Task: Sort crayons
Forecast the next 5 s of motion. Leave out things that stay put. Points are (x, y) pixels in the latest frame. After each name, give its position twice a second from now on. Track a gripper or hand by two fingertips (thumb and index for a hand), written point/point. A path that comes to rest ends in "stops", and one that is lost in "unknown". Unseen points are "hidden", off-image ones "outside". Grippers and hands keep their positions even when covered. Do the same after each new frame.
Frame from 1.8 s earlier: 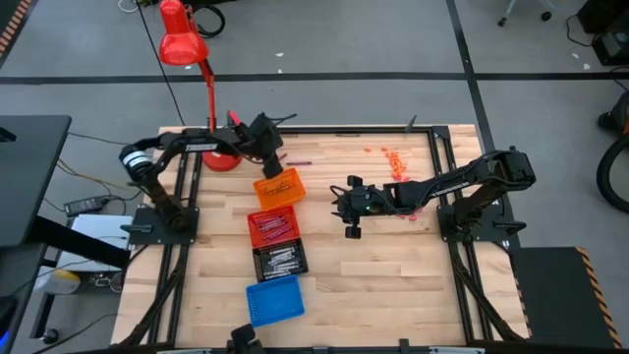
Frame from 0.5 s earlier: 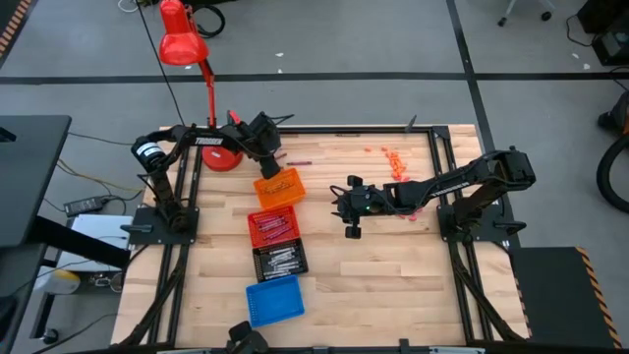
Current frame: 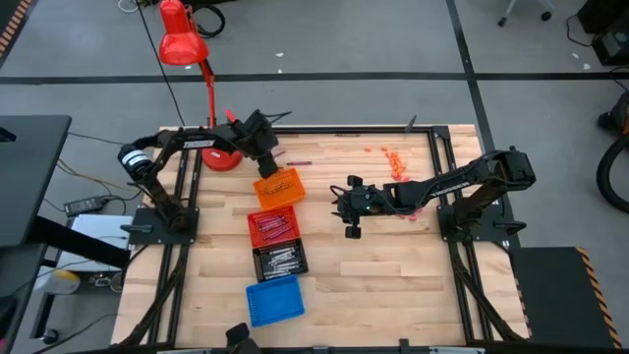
purple crayon: (277, 155) (274, 176) (275, 209) (277, 230) stops
robot's left gripper: (273, 157)/(273, 158) (278, 174)/(278, 176) (275, 222)/(275, 224) (268, 229)/(269, 231) (283, 198)/(284, 206) (290, 162)/(293, 169) (303, 154)/(305, 160) (305, 158)/(307, 164) (305, 162)/(306, 164) (308, 161)/(308, 162) (310, 160)/(311, 161)

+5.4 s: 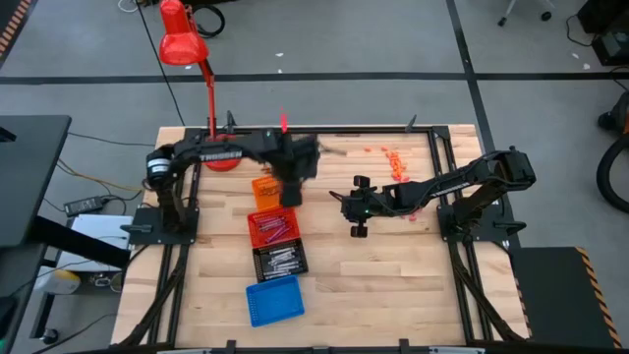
brown crayon: (272, 168) (272, 168) (272, 168) (272, 168) (272, 168) (272, 168) (272, 168) (276, 156) (284, 139) stops
brown crayon: (274, 171) (274, 171) (274, 171) (274, 171) (274, 171) (274, 171) (274, 171) (275, 159) hidden hidden (279, 138)
robot's left gripper: (298, 186)/(298, 188) (282, 225)/(282, 228) (279, 219)/(280, 227) (273, 172)/(275, 179) (270, 157)/(272, 164) (269, 162)/(271, 169) (270, 167)/(271, 173) (270, 167)/(271, 169) (270, 169)/(270, 169) (269, 167)/(269, 168) (272, 156)/(272, 156)
robot's right gripper: (342, 211)/(342, 202) (339, 214)/(340, 205) (337, 215)/(338, 206) (340, 213)/(341, 204) (368, 195)/(370, 186) (363, 195)/(365, 187) (359, 198)/(361, 190) stops

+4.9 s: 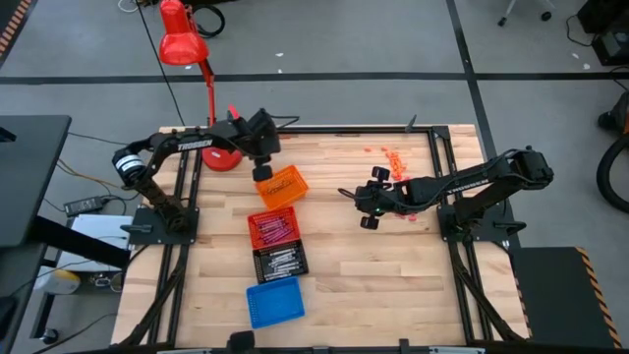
robot's left gripper: (271, 159)/(271, 159) (273, 136)/(275, 142) (274, 131)/(276, 138) (272, 138)/(274, 144) (276, 139)/(277, 145) (278, 139)/(279, 145) (277, 140)/(278, 147) (277, 144)/(277, 145) (278, 143)/(278, 144) (277, 149)/(277, 150) (281, 177)/(281, 178)

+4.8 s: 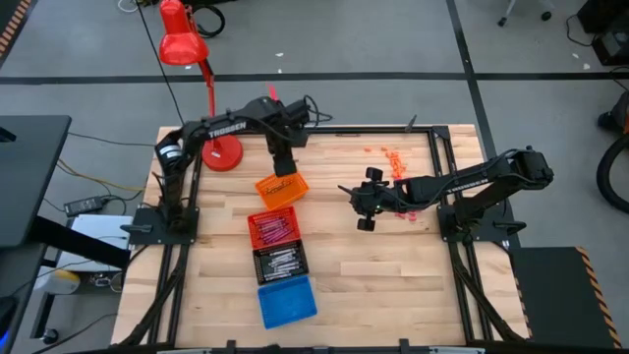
brown crayon: (286, 136) (286, 136) hidden (286, 136) (286, 136) (286, 136) (286, 136) (281, 139) (275, 142) stops
hand on the left: outside outside outside outside (200, 332)/(208, 314) (204, 333)/(211, 314) (208, 331)/(215, 312) (211, 332)/(218, 314) (212, 333)/(219, 315) (212, 336)/(219, 319) (210, 340)/(217, 324)
robot's left gripper: (285, 162)/(286, 163) (277, 188)/(277, 190) (278, 179)/(279, 186) (270, 149)/(271, 155) (258, 125)/(258, 132) (264, 136)/(264, 140) (271, 134)/(271, 138) (272, 138)/(272, 142) (275, 137)/(275, 141) (275, 143)/(275, 147) (270, 146)/(271, 146)

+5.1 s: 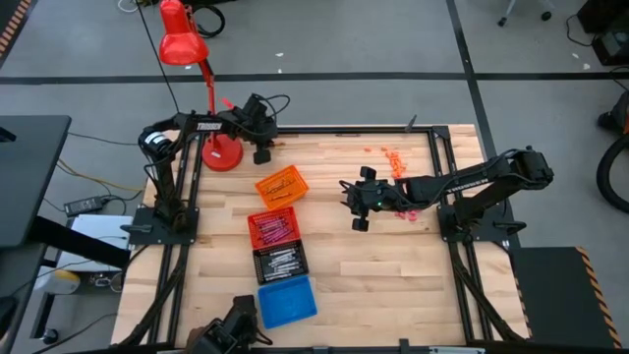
brown crayon: (273, 146) (278, 157) (282, 168) (280, 175) (279, 183) (279, 185) (280, 187) stops
hand on the left: (209, 341)/(216, 325) outside outside outside (231, 351)/(236, 339) outside outside outside outside outside outside
robot's left gripper: (270, 146)/(270, 146) (270, 137)/(270, 138) (271, 150)/(271, 151) (274, 152)/(274, 157) (282, 161)/(281, 170) (287, 170)/(285, 178) (285, 172)/(284, 174) (283, 168)/(283, 170) (284, 162)/(284, 164) (278, 163)/(278, 165) (279, 181)/(279, 183)

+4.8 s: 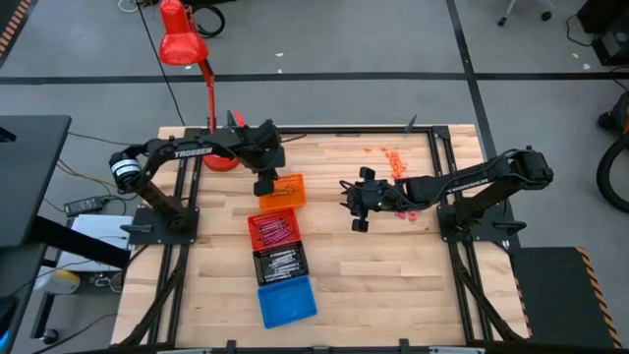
robot's left gripper: (277, 176)/(277, 178) (277, 188)/(277, 191) (282, 188)/(283, 195) (300, 178)/(299, 186) (299, 171)/(299, 179) (301, 168)/(301, 176) stops
robot's right gripper: (340, 203)/(342, 194) (340, 204)/(342, 195) (348, 193)/(350, 185) (341, 157)/(344, 150) (343, 144)/(347, 138) (348, 144)/(348, 136) (347, 140)/(348, 133) (352, 144)/(353, 137) (347, 155)/(348, 148) (331, 153)/(334, 146) (331, 163)/(334, 157)

